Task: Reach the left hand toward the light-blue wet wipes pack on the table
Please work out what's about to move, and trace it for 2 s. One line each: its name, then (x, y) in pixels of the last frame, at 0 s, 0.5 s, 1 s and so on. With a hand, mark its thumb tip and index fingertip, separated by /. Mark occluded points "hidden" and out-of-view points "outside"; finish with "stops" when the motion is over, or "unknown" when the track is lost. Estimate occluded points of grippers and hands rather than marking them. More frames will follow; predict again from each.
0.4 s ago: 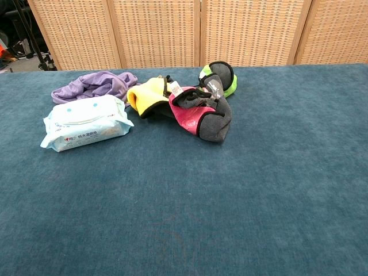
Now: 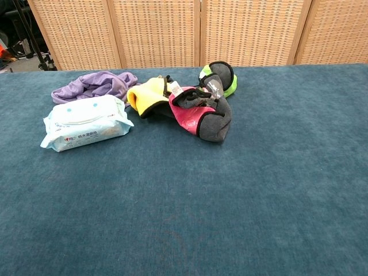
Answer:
five-fingered robot hand: outside outside (31, 27)/(59, 6) (108, 74)/(127, 63) (126, 97)/(140, 88)

